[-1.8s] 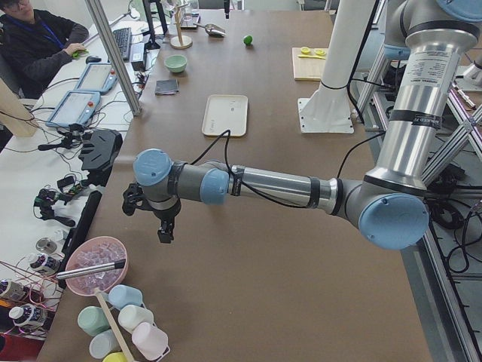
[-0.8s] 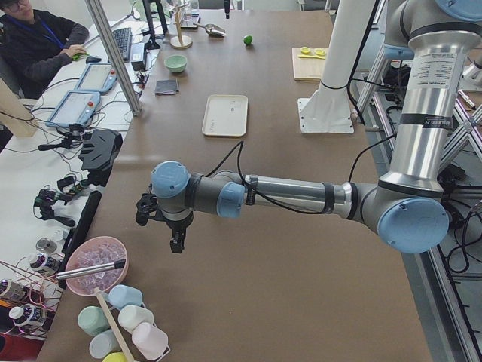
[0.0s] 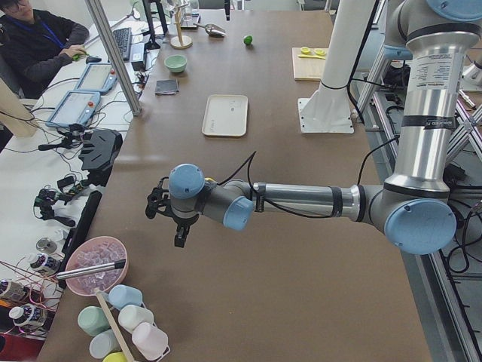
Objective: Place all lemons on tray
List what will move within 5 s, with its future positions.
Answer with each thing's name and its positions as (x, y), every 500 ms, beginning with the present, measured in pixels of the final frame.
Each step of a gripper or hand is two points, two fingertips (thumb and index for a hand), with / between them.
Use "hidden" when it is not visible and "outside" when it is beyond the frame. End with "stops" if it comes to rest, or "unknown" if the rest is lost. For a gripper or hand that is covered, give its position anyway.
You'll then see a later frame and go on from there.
robot's left gripper: (182, 243)/(189, 217) (184, 208)/(195, 188) (188, 187)/(201, 170) (192, 185)/(207, 172) (196, 186)/(211, 174) (199, 189)/(215, 178) (201, 196)/(216, 185) (207, 195)/(219, 186) (213, 178)/(221, 166) (221, 147)/(225, 135) (228, 129)/(230, 118)
robot's right gripper: (226, 22)/(226, 15) (227, 29)/(226, 23) (228, 33)/(226, 26) stops

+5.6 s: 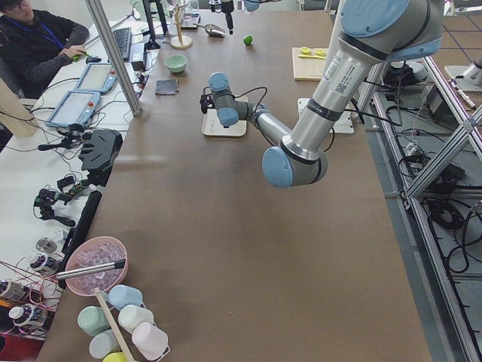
yellow lemon: hidden (230, 95) (230, 100) (229, 106) (228, 110) (228, 112) stops
robot's left gripper: (227, 128)/(226, 112) (202, 147)/(204, 130) (181, 188)/(189, 170) (169, 218)/(183, 198) (172, 226)/(186, 205) (173, 228)/(187, 208) (174, 230)/(188, 209) stops
robot's right gripper: (229, 36)/(227, 29) (229, 36)/(227, 29) (229, 34)/(227, 28) (232, 30)/(231, 24) (236, 38)/(232, 31) (239, 45)/(233, 39) (244, 39)/(236, 33) (248, 37)/(239, 31) (249, 37)/(241, 32) (250, 39)/(242, 34) (251, 42)/(243, 37)

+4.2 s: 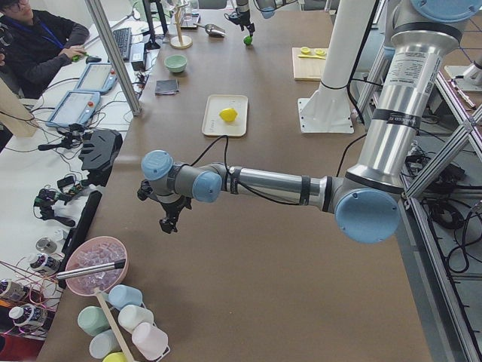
green lime: (248, 40) (248, 40) (248, 40) (247, 41) (245, 49) (243, 60) (242, 71) (238, 93) (237, 97) stops
robot's left gripper: (175, 231)/(188, 210) (175, 232)/(189, 211) (176, 233)/(189, 212) (176, 234)/(189, 213) (175, 233)/(188, 212) (175, 231)/(188, 211) (178, 229)/(190, 208) (178, 229)/(190, 208) (178, 228)/(190, 207) (176, 228)/(188, 206) (167, 237)/(179, 213)
robot's right gripper: (249, 38)/(241, 32) (251, 41)/(243, 36) (250, 42)/(243, 38) (246, 44)/(242, 41) (243, 45)/(238, 42) (236, 51)/(233, 48) (238, 75)/(237, 71) (234, 98)/(234, 93) (231, 100)/(232, 92) (221, 82)/(223, 74) (220, 44)/(221, 38)

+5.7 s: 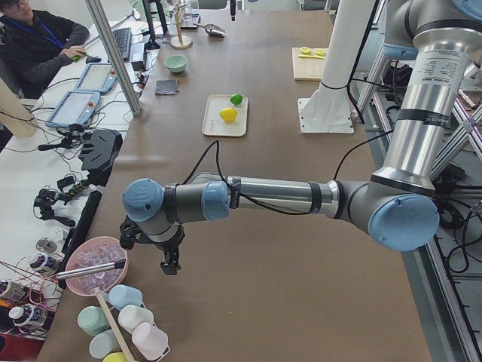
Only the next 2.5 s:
person's hand: (81, 47)/(86, 53) (81, 47)/(86, 53) (81, 47)/(86, 53) (78, 44)/(82, 50) (76, 43)/(79, 49) (75, 43)/(77, 50)
robot's left gripper: (177, 267)/(182, 238) (175, 261)/(177, 233) (176, 253)/(178, 226) (180, 255)/(182, 228) stops

